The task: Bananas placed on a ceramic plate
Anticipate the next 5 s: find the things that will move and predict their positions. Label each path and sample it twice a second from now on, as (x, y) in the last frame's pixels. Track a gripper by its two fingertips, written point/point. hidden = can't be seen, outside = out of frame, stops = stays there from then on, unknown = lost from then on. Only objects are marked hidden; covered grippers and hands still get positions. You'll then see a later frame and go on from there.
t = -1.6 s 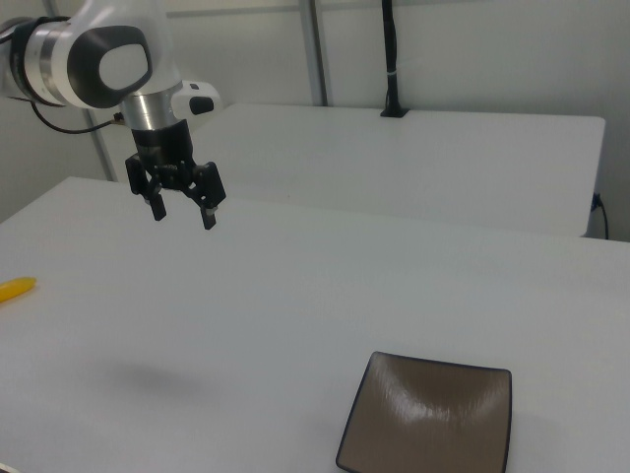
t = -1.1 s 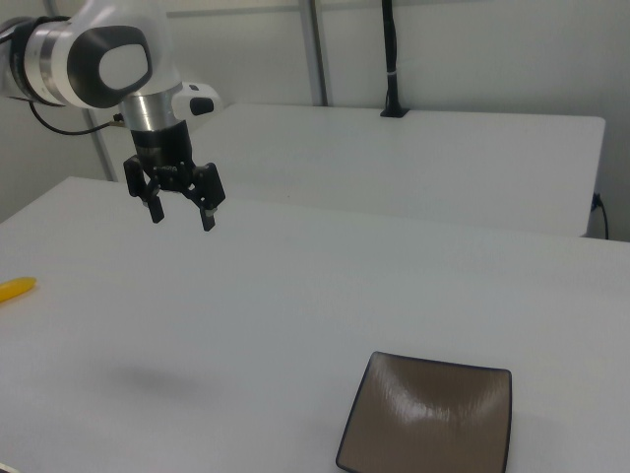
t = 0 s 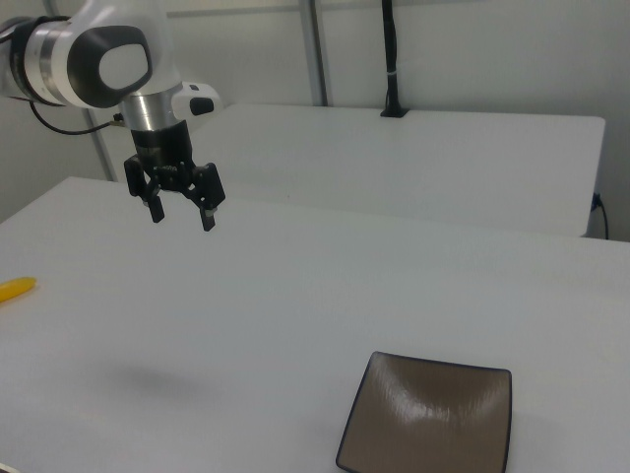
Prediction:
gripper: (209, 229)/(162, 222) (191, 229)/(149, 219) (151, 231)/(114, 218) (108, 246)/(75, 231) (55, 245)/(24, 225) (13, 258)/outside outside outside outside outside outside

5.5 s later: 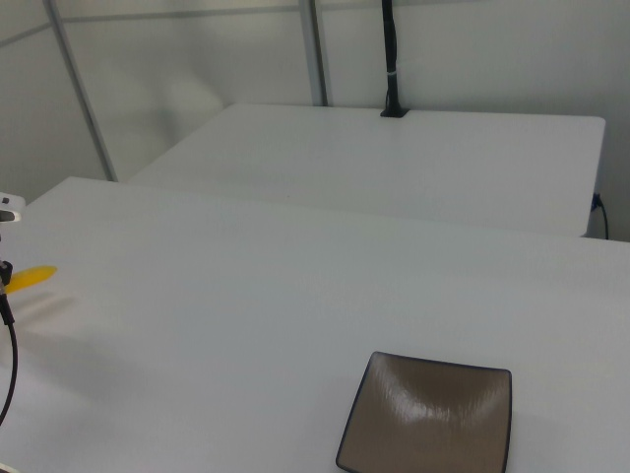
yellow banana: (15, 283) (57, 275) (105, 268) (185, 263) (264, 258) (331, 281) (381, 326) (410, 362) (416, 385) (421, 402) (422, 404)
gripper: outside (32, 301)/(21, 299) (91, 283)/(79, 283) (178, 270)/(165, 270) (258, 276)/(244, 276) (326, 300)/(310, 298) (387, 343)/(368, 340) (425, 372)/(381, 368) (419, 356)/(362, 348) (349, 307)/(303, 290) (259, 239)/(214, 224)

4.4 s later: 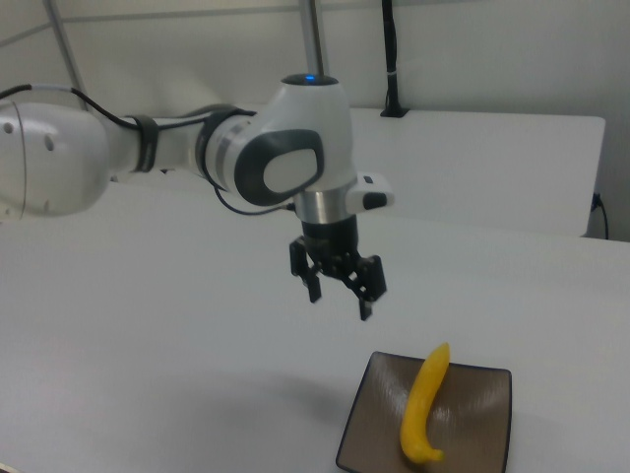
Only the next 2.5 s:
gripper: (369, 321)/(321, 305) (282, 257)/(238, 241) (188, 214)/(145, 202) (187, 220)/(144, 214) (204, 230)/(162, 223) (208, 231)/(166, 224)

